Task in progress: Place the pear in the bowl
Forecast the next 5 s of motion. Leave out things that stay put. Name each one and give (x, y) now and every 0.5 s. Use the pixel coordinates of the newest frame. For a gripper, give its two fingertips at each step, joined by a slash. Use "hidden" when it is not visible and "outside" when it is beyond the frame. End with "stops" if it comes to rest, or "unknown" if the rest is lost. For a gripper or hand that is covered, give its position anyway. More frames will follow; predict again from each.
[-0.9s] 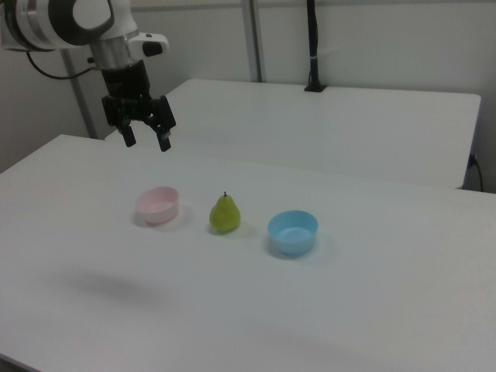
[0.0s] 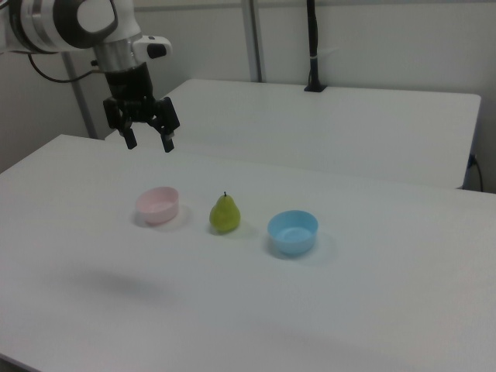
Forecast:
green pear: (225, 215) (225, 215) (225, 215) (225, 215) (225, 215) (211, 205) (188, 190) (166, 174) (155, 178) (155, 188) (156, 193)
gripper: (170, 150)/(136, 147) (196, 154)/(163, 151) (222, 181)/(191, 178) (233, 201)/(204, 198) (237, 213)/(214, 212) (237, 212)/(215, 210) (229, 182)/(206, 181) (183, 168)/(161, 167) (165, 175)/(145, 173) (167, 195)/(147, 193) (169, 201)/(146, 199)

